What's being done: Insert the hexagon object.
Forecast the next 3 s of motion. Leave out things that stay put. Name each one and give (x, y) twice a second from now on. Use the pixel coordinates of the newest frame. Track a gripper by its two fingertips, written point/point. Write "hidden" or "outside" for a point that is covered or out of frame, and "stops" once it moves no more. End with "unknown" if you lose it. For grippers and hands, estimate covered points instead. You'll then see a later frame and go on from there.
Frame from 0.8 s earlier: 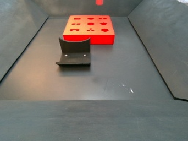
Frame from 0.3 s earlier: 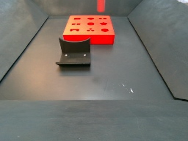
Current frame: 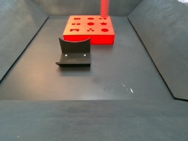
red hexagonal peg: (105, 8) (106, 11) (103, 11) (106, 14) (105, 15) (106, 16) (105, 19)
robot gripper: outside outside outside outside outside (102, 3)/(111, 1) (102, 11)/(110, 9)

